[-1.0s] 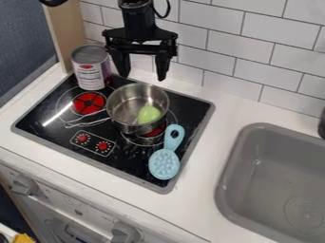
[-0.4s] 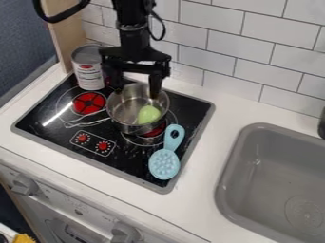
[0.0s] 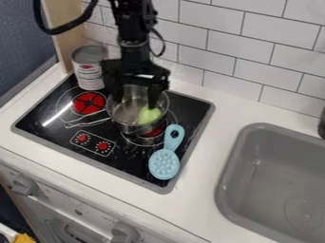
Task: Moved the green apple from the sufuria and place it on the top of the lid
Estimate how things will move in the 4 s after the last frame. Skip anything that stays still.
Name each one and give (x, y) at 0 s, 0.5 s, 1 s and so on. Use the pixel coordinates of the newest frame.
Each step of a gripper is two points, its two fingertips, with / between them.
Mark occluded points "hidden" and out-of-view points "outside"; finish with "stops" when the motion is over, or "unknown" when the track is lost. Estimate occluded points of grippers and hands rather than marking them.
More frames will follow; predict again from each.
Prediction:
green toy fruit: (148, 116) (137, 116) (137, 118) (138, 117) (137, 89) (105, 63) (63, 67) (58, 80) (53, 92)
black robot gripper: (118, 102)/(152, 108) (120, 111)/(154, 119) (123, 117)/(154, 123) (124, 118)/(153, 123) (121, 92)/(153, 92) (90, 69)/(121, 65) (50, 72)/(78, 68) (44, 86)/(74, 83) (38, 101)/(70, 98)

